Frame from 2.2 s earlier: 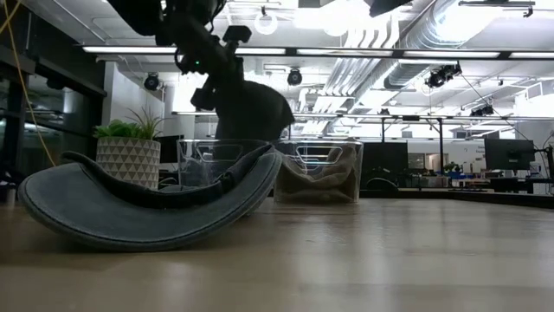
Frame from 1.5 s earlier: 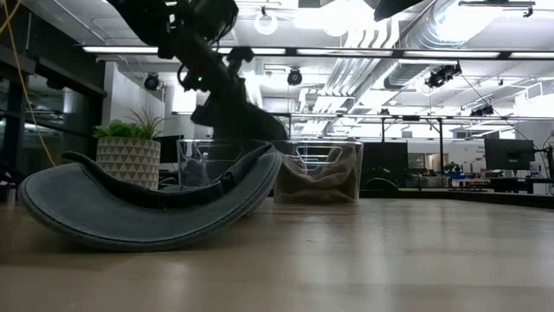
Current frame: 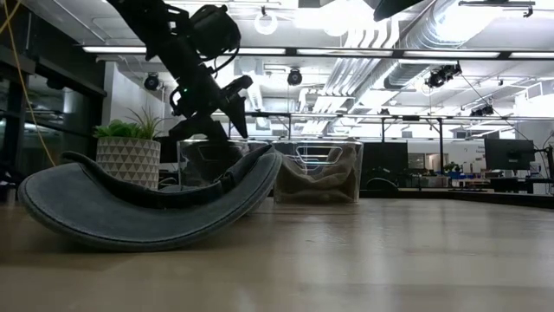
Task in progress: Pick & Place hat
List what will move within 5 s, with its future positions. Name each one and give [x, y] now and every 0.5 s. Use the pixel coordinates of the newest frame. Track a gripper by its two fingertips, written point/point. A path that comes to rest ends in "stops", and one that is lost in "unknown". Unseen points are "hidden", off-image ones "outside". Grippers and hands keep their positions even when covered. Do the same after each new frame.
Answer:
robot's left gripper: [233, 149]/[245, 138] [232, 133]/[243, 122] [214, 126]/[227, 115] [224, 117]/[224, 116] [214, 104]/[214, 104] [158, 77]/[158, 77] [86, 77]/[86, 77] [35, 61]/[35, 61] [101, 72]/[101, 72] [109, 119]/[109, 119] [126, 132]/[126, 132]
robot's right gripper: [375, 22]/[375, 18] [375, 22]/[375, 18] [375, 23]/[375, 19] [373, 29]/[374, 26] [372, 28]/[374, 28] [373, 26]/[373, 29] outside/[363, 7] outside [251, 37]/[251, 37] [238, 128]/[238, 128] [190, 79]/[190, 79]

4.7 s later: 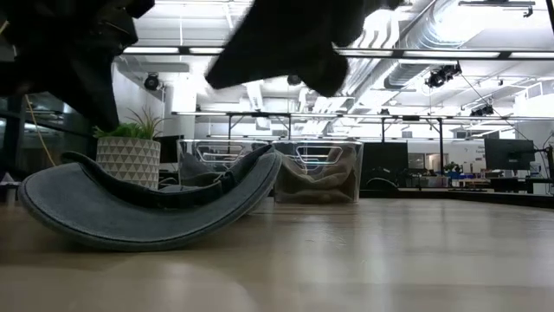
grey baseball cap: [151, 199] [151, 199] [162, 201] [244, 196] [266, 191] [269, 187] [272, 183] [293, 191] [319, 202] [341, 204] [360, 201]
robot's left gripper: [116, 128]/[116, 128] [120, 135]/[120, 135] [114, 138]/[114, 138] [107, 140]/[107, 140] [102, 137]/[102, 137] [105, 131]/[105, 131] [115, 125]/[115, 125] [125, 123]/[125, 123] [124, 124]/[124, 124] [125, 120]/[125, 120] [123, 115]/[123, 115]
robot's right gripper: [212, 90]/[212, 90] [182, 115]/[182, 115] [205, 196]/[205, 196] [323, 244]/[323, 244] [406, 240]/[406, 240] [375, 204]/[375, 204] [359, 74]/[359, 74] [324, 148]/[324, 148] [336, 230]/[336, 230] [519, 224]/[519, 224] [439, 212]/[439, 212]

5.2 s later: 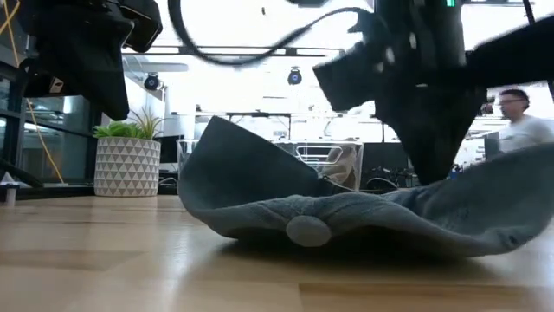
robot's left gripper: [123, 115]/[123, 115] [131, 104]/[131, 104] [136, 102]/[136, 102] [145, 92]/[145, 92] [152, 78]/[152, 78] [159, 63]/[159, 63] [186, 83]/[192, 59] [212, 99]/[228, 27] [212, 124]/[217, 77] [211, 151]/[215, 111] [212, 151]/[216, 111]
robot's right gripper: [436, 187]/[436, 187] [415, 44]/[415, 44] outside outside outside outside [542, 40]/[534, 48] outside/[519, 72] outside/[519, 74] outside/[531, 81] outside

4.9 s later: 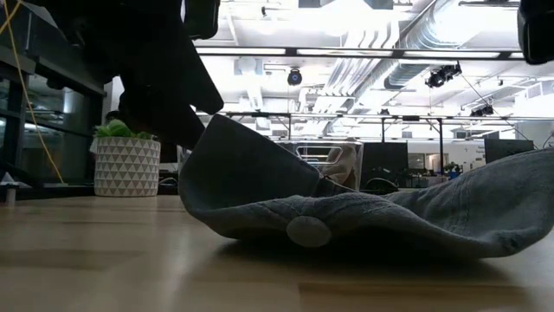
grey baseball cap: [368, 201] [368, 201] [368, 201] [361, 204] [338, 202] [307, 169] [289, 131] [288, 107] [274, 83] [271, 67] [275, 66]
robot's left gripper: [212, 151]/[216, 111] [210, 152]/[213, 113] [209, 153]/[213, 113] [209, 153]/[212, 113] [181, 168]/[188, 133] [155, 105]/[164, 51] [148, 98]/[154, 41] [209, 69]/[212, 29] [217, 73]/[227, 43] [235, 76]/[253, 52] [245, 69]/[250, 63]
robot's right gripper: outside [545, 133]/outside [489, 157]/[513, 209] [461, 173]/[477, 204] [468, 182]/[469, 186] [412, 150]/[413, 153] [369, 101]/[370, 104] [356, 85]/[357, 88] [344, 71]/[344, 74] [342, 56]/[342, 59] [343, 55]/[344, 58]

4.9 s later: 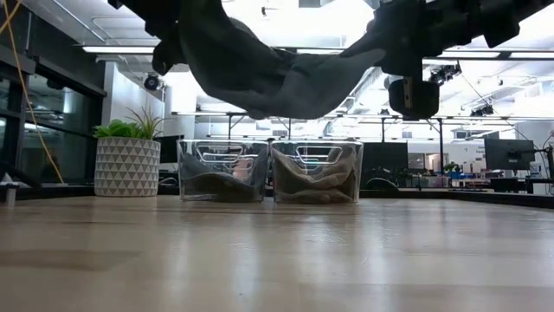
grey baseball cap: [274, 66] [277, 64] [275, 68] [277, 82] [291, 76] [288, 76] [261, 85] [238, 94] [236, 114] [234, 133] [233, 150]
robot's left gripper: [244, 72]/[251, 61] [247, 69]/[247, 69] [247, 70]/[247, 70] [247, 69]/[247, 69] [257, 56]/[257, 56] [274, 53]/[274, 53] [242, 59]/[242, 59] [226, 84]/[226, 84] [225, 98]/[225, 98] [227, 113]/[227, 113] [226, 137]/[226, 137]
robot's right gripper: [343, 56]/[343, 59] [346, 55]/[346, 58] [350, 46]/[351, 63] [385, 43]/[385, 61] [431, 30]/[428, 48] [441, 31]/[437, 49] [434, 38]/[430, 55] [421, 48]/[420, 62] [413, 54]/[413, 67] stops

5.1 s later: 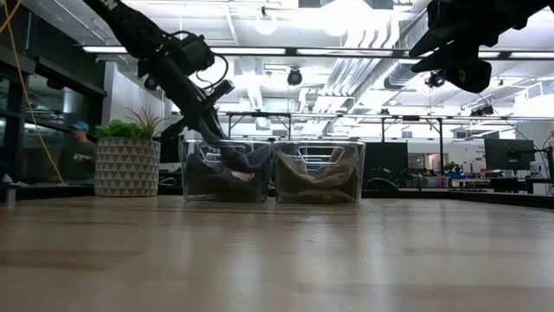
grey baseball cap: [232, 154] [232, 155] [227, 159] [227, 159] [227, 159] [225, 162] stops
robot's left gripper: [225, 141]/[225, 141] [222, 144]/[224, 142] [210, 150]/[224, 141] [207, 150]/[221, 141] [203, 139]/[218, 131] [197, 118]/[213, 112] [206, 114]/[209, 113] [191, 119]/[191, 119] [190, 128]/[190, 128] [195, 141]/[196, 141] [200, 132]/[200, 132]

